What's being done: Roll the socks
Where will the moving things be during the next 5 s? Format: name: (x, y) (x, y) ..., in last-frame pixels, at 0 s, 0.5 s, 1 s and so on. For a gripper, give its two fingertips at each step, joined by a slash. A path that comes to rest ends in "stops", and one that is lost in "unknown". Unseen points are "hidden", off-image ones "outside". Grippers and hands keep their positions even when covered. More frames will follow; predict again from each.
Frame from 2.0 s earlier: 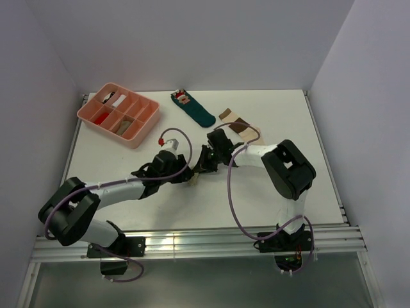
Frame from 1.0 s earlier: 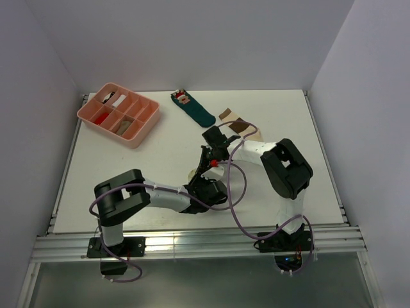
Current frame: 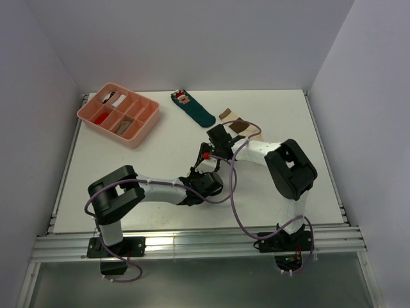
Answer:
pale yellow rolled sock: (192, 173) hidden hidden hidden hidden hidden hidden (158, 119) (146, 105) (149, 111) (149, 113)
robot's left gripper: (194, 179)/(194, 179) (196, 175)/(196, 175) (200, 175)/(200, 175) (196, 173)/(203, 175) (196, 172)/(202, 173) (197, 172)/(199, 172) (177, 163)/(178, 163) (148, 119)/(149, 120) (141, 107)/(143, 108) (148, 114)/(149, 114) (145, 115)/(151, 116)
robot's right gripper: (193, 170)/(200, 173) (193, 163)/(203, 168) (195, 168)/(201, 172) (198, 170)/(198, 170) (198, 169)/(198, 169) (196, 163)/(203, 167) (224, 124)/(237, 135) (245, 125)/(260, 134) (242, 125)/(257, 132) stops

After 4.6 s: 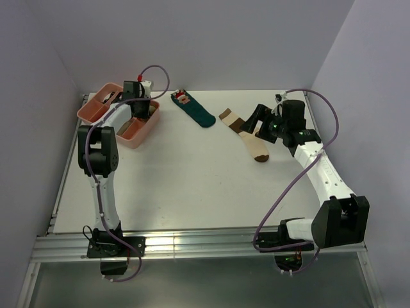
beige and brown striped sock: (245, 134) (245, 134) (245, 134) (245, 134) (245, 134) (245, 134) (245, 134) (245, 134) (244, 136) (238, 148) (245, 161)
robot's left gripper: (148, 116)/(149, 116) (145, 115)/(151, 116) (144, 113)/(151, 114) (138, 110)/(147, 110) (131, 116)/(141, 116) (123, 118)/(134, 118) (111, 118)/(124, 117) (110, 147)/(126, 145) (114, 156)/(129, 152) stops
robot's right gripper: (241, 127)/(255, 134) (241, 127)/(255, 134) (241, 129)/(255, 136) (243, 129)/(257, 135) (247, 132)/(262, 137) (248, 133)/(265, 138) (251, 131)/(267, 136) (250, 131)/(264, 139) (249, 145)/(261, 153) (223, 169)/(236, 176) (263, 159)/(274, 171)

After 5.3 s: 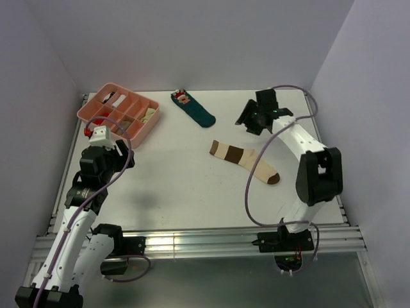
beige and brown striped sock: (245, 161) (243, 160) (225, 175) (221, 178) (221, 172) (219, 160) (218, 157) (218, 157) (218, 157) (218, 157) (206, 159)
robot's left gripper: (116, 154)/(132, 151) (114, 154)/(130, 151) (114, 154)/(130, 151) (115, 154)/(131, 151) (114, 153)/(130, 150) (121, 152)/(138, 152) (153, 153)/(169, 159) (195, 153)/(207, 162) (202, 154)/(213, 161) (162, 135)/(178, 134) (122, 147)/(139, 140)
robot's right gripper: (237, 124)/(248, 130) (212, 146)/(220, 148) (193, 189)/(201, 186) (231, 154)/(240, 156) (232, 152)/(240, 154) (213, 130)/(222, 131) (209, 130)/(221, 130) (242, 151)/(252, 155) (239, 169)/(249, 171) (211, 173)/(220, 170) (182, 180)/(189, 178)

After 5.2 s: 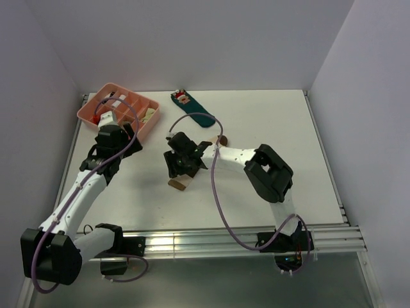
robot's left gripper: (121, 148)/(138, 141) (119, 148)/(136, 140) (117, 148)/(135, 141) (117, 148)/(134, 141) (117, 149)/(134, 141) (120, 149)/(137, 142) (136, 168)/(148, 160) (149, 178)/(157, 172) (163, 184)/(169, 179) (169, 175)/(172, 171) (172, 172)/(175, 168)
robot's right gripper: (171, 176)/(179, 173) (180, 191)/(190, 179) (180, 193)/(186, 182) (178, 192)/(183, 182) (181, 187)/(181, 187) (180, 185)/(180, 185) (179, 174)/(179, 174) (181, 179)/(181, 179) stops

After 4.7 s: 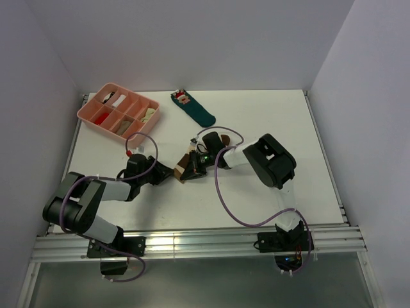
robot's left gripper: (170, 174)/(173, 171) (173, 171)/(176, 167) (163, 178)/(169, 172) (170, 174)/(173, 171) (173, 171)/(175, 170) (174, 169)/(175, 169) (172, 170)/(173, 170) (173, 170)/(173, 170) (173, 170)/(173, 170) (169, 172)/(171, 170) (163, 179)/(170, 172)
robot's right gripper: (181, 179)/(181, 179) (181, 179)/(181, 179) (181, 179)/(181, 179) (180, 179)/(180, 179) (180, 179)/(180, 179) (181, 175)/(188, 174) (178, 177)/(185, 172) (174, 182)/(180, 176) (176, 179)/(180, 175) (180, 177)/(180, 177) (180, 184)/(180, 184)

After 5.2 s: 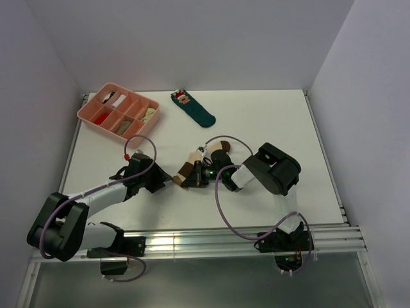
robot's left gripper: (164, 184)/(171, 177) (168, 184)/(173, 177) (174, 180)/(175, 178) (173, 178)/(174, 177) (172, 176)/(172, 175) (171, 176)/(172, 176) (172, 176)/(172, 176) (165, 178)/(174, 173) (160, 181)/(169, 174) (167, 184)/(174, 177) (171, 185)/(177, 179)
robot's right gripper: (182, 186)/(182, 186) (182, 186)/(182, 186) (182, 186)/(182, 186) (182, 183)/(185, 183) (181, 187)/(188, 182) (172, 185)/(179, 179) (177, 186)/(181, 182) (179, 184)/(179, 184) (182, 186)/(182, 186) stops

